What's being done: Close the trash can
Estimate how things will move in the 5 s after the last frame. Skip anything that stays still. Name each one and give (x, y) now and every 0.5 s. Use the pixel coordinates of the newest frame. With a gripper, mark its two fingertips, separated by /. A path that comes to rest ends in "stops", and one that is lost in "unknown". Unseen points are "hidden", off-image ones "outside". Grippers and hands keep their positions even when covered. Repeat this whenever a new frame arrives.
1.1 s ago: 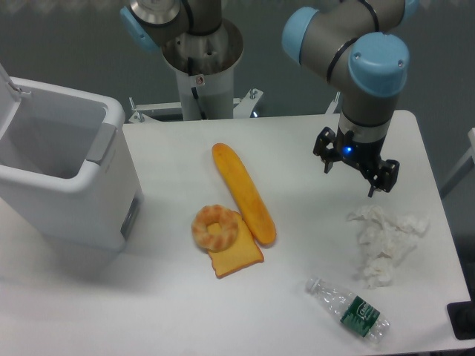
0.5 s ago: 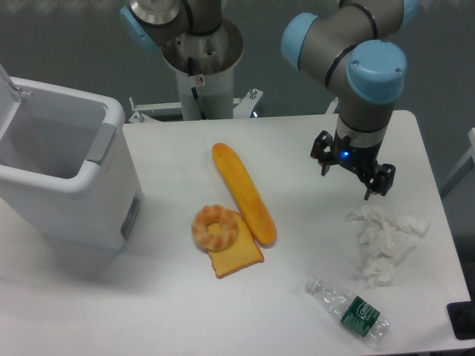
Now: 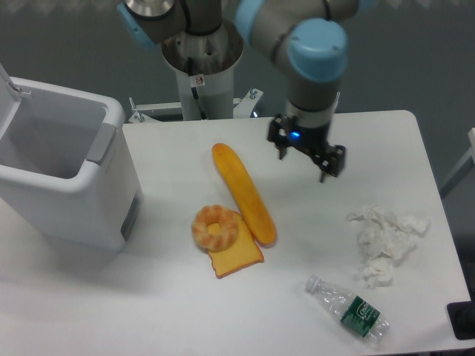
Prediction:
white trash can lid: (3, 100) (3, 100) (3, 100) (3, 100) (3, 100) (3, 100) (3, 100) (3, 100) (3, 97) (3, 91) (15, 105)
gripper: (321, 177)/(283, 156) (252, 143)/(213, 124) (176, 94)/(142, 69) (101, 81)/(66, 50) (54, 60)/(20, 25) (28, 72)/outside (12, 83)/outside (16, 82)/outside (27, 87)/outside (53, 94)/(7, 64) (74, 97)/(26, 70)

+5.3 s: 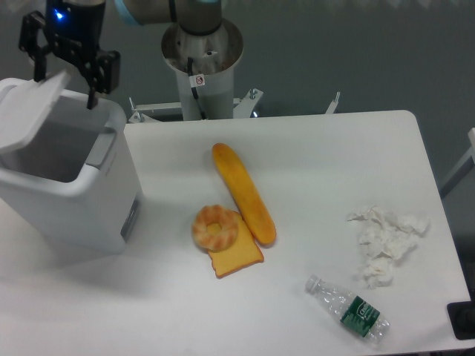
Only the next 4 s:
white trash can lid: (22, 113) (37, 125) (42, 131) (45, 133) stops
gripper: (90, 105)/(41, 79) (113, 128)/(64, 107) (120, 145)/(72, 125) (128, 163)/(81, 145) (131, 158)/(80, 141) (144, 161)/(92, 145) (149, 171)/(98, 155) (231, 165)/(177, 158) (350, 175)/(300, 165)

